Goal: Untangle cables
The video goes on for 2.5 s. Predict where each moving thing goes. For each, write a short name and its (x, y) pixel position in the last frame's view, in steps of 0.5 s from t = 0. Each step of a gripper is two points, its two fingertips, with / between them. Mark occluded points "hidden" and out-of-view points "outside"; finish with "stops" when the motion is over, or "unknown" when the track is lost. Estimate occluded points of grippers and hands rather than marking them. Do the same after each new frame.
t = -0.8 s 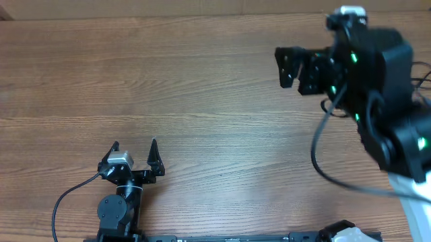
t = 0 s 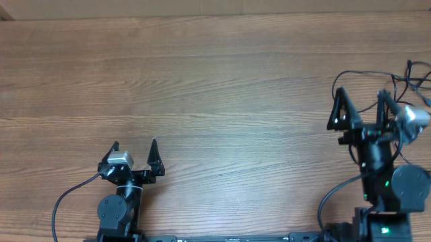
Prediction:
robot's right gripper: (341, 93)/(379, 94) (325, 121)/(360, 118) (313, 132)/(345, 132) (311, 136)/(348, 133) stops

